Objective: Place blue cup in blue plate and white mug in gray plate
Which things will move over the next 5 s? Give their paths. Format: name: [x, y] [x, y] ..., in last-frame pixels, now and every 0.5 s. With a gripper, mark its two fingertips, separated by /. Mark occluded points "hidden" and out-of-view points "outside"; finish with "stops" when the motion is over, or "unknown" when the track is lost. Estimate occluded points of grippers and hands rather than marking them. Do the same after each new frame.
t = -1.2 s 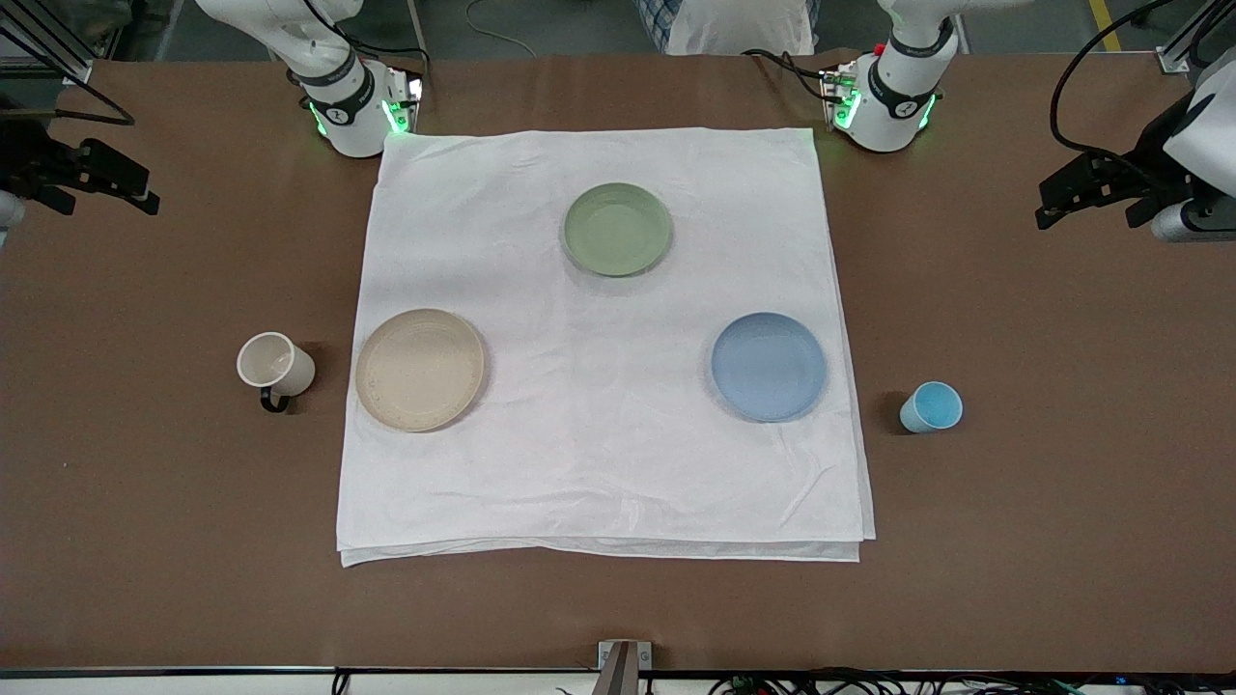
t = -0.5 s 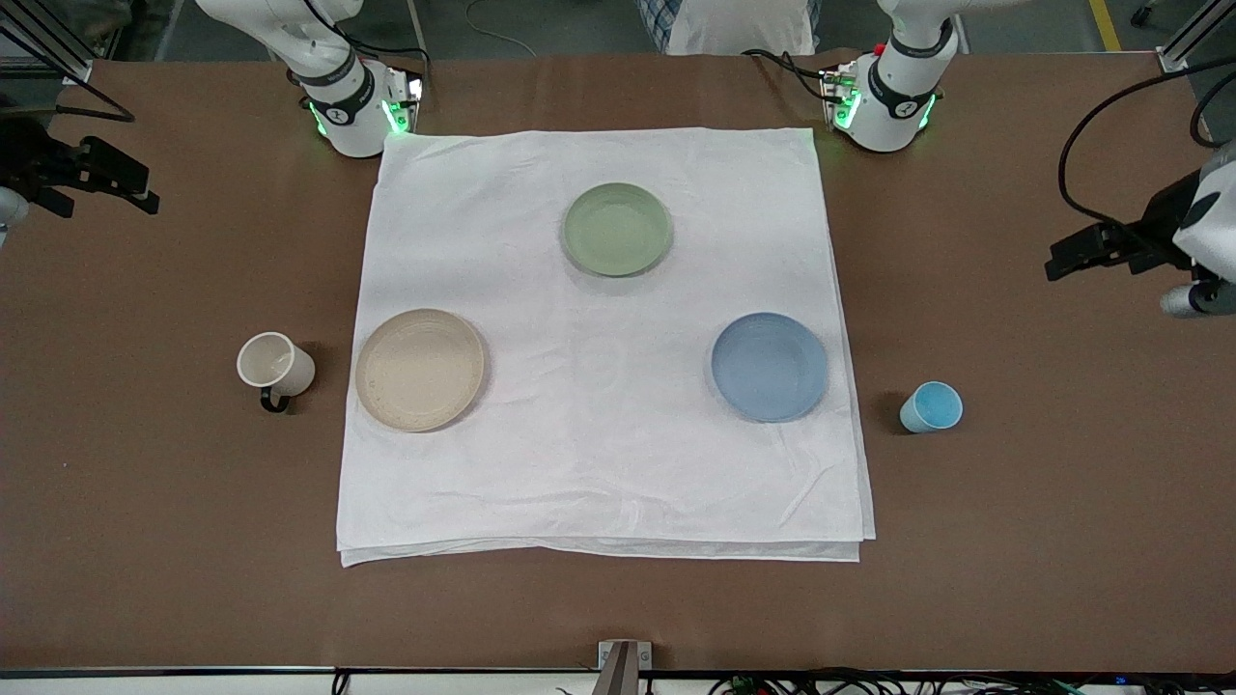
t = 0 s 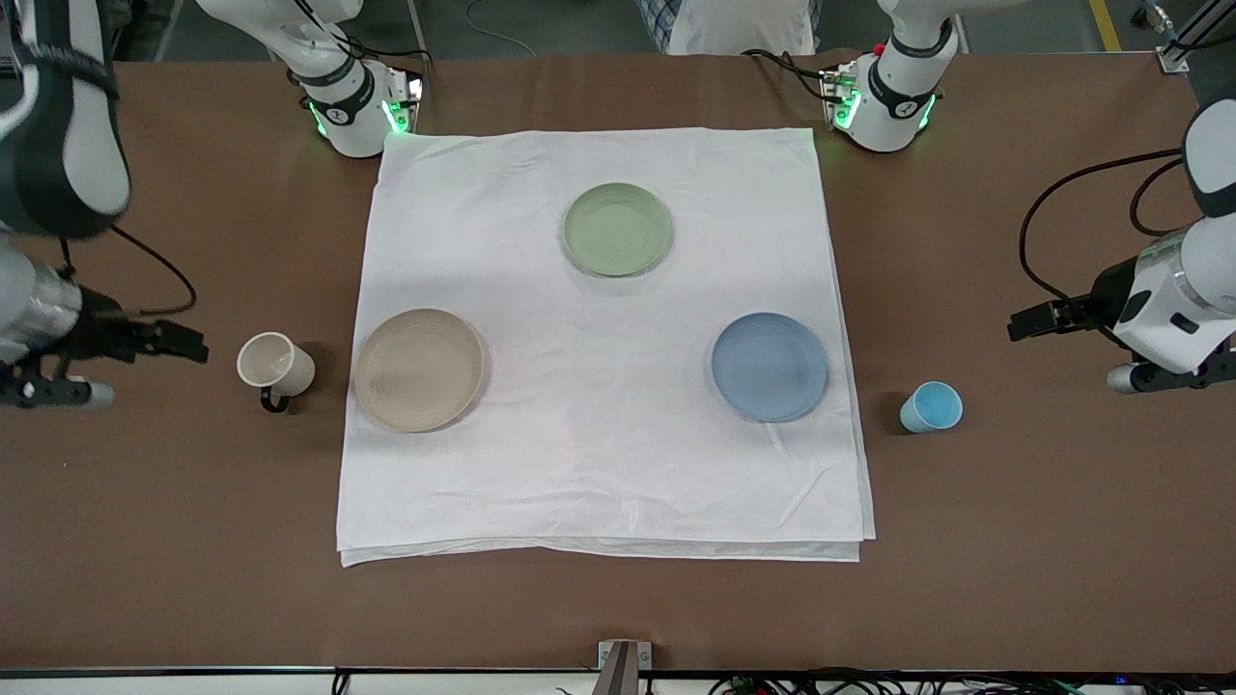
white mug with black handle: [276, 369] [276, 369] [276, 368] [274, 363] [312, 354] [384, 349] [412, 355] stops
blue cup: [931, 407] [931, 407] [931, 407] [931, 402] [931, 400] [931, 402] [923, 403] [864, 378] [806, 366] [758, 355] [759, 359]
robot's left gripper: [1012, 335]/[1079, 325] [981, 407]/[1038, 396] [943, 427]/[996, 419] [934, 413]/[984, 407] [934, 399]/[981, 394] [939, 400]/[957, 398] [947, 412]/[949, 412] [869, 374]/[871, 373] [803, 356]/[805, 355] [769, 350]/[771, 349] [778, 354]/[780, 353]
robot's right gripper: [135, 355]/[202, 355] [213, 414]/[266, 417] [252, 390]/[297, 392] [267, 392]/[277, 392] [275, 387]/[285, 387] [402, 368]/[412, 370] [388, 374]/[410, 377] [305, 376]/[362, 378] [152, 331]/[222, 329] [83, 318]/[157, 315] [74, 299]/[148, 296]

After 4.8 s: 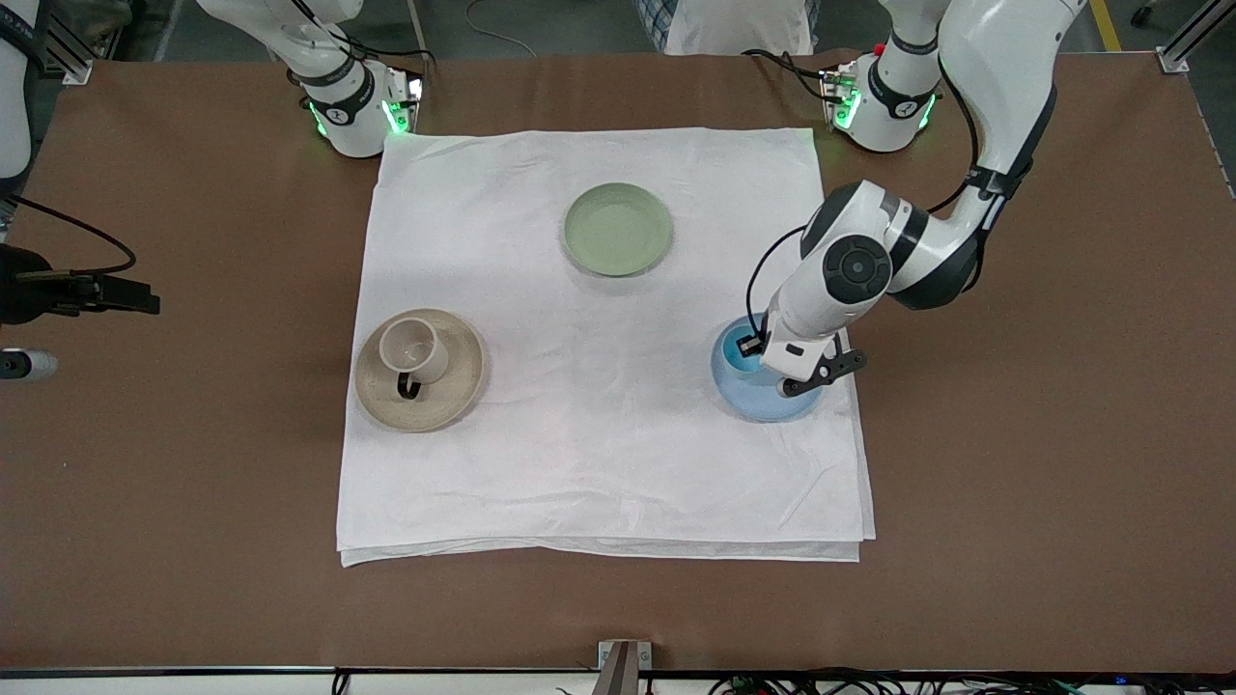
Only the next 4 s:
blue cup: [745, 351] [778, 370] stops
robot's left gripper: [760, 347]/[762, 346] [793, 364]/[796, 362] [801, 391]/[840, 376] [928, 384]/[997, 375] [1016, 302]/[1100, 295] [1067, 236]/[1154, 230] [1053, 223]/[1135, 219] stops
robot's right gripper: [80, 308]/[154, 306] [68, 264]/[143, 262] [71, 208]/[149, 202] [70, 203]/[148, 199] [67, 211]/[145, 207] [68, 212]/[146, 207] [59, 210]/[139, 205] [56, 203]/[137, 198] [59, 199]/[139, 194]

